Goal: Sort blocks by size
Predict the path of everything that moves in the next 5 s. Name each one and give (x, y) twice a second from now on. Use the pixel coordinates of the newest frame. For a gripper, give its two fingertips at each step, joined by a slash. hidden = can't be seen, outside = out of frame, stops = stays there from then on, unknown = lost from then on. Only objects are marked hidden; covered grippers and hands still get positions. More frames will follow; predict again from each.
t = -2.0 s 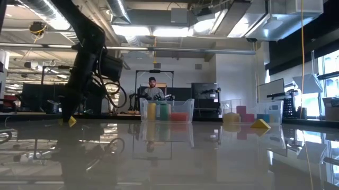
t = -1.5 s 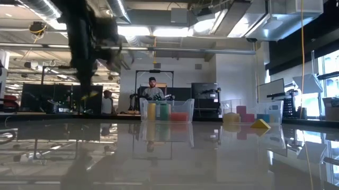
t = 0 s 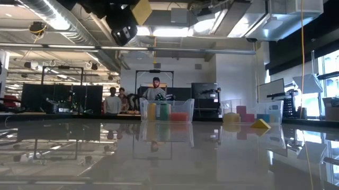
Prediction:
yellow triangular block: (141, 12) (145, 10) (147, 10) (147, 10) (148, 10) hidden hidden hidden hidden hidden hidden
robot's left gripper: (143, 19)/(137, 6) (149, 25)/(144, 12) (150, 17)/(144, 1) (151, 16)/outside (156, 22)/outside (157, 26)/outside (161, 38)/(157, 19) (164, 35)/(161, 16) (165, 34)/(161, 16) (162, 39)/(158, 21) (162, 40)/(158, 22)
robot's right gripper: outside (152, 16)/(144, 10) (144, 28)/(135, 19) (138, 24)/(135, 20) (142, 26)/(140, 23) outside/(225, 0) outside outside outside outside/(327, 66) outside/(336, 122)

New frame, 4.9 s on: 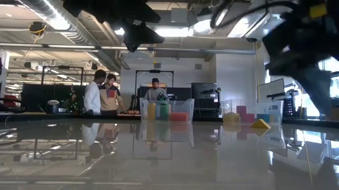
yellow triangular block: (260, 124) (260, 124) (260, 124) (260, 124) (260, 124) (260, 124) (260, 124) (260, 124) (259, 124) (260, 121) (265, 105)
robot's right gripper: outside/(328, 112) outside outside outside/(321, 82) outside outside outside (274, 101)/(273, 95) (251, 125)/(258, 121) (253, 129)/(259, 127) (275, 94)/(275, 96)

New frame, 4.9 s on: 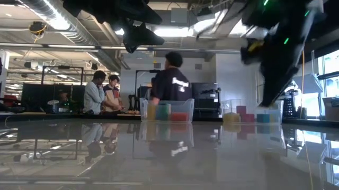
robot's left gripper: (162, 41)/(160, 23) (162, 41)/(159, 23) (162, 41)/(159, 22) (141, 31)/(138, 22) (117, 39)/(116, 37) (101, 39)/(100, 38) (99, 34)/(98, 32) (93, 50)/(92, 49) (90, 49)/(89, 48) stops
robot's right gripper: (263, 107)/(265, 108) outside outside (336, 34)/(321, 50) (249, 43)/(248, 43) (260, 37)/(260, 37) (268, 52)/(267, 53) (264, 55)/(264, 56) (265, 56)/(264, 57) stops

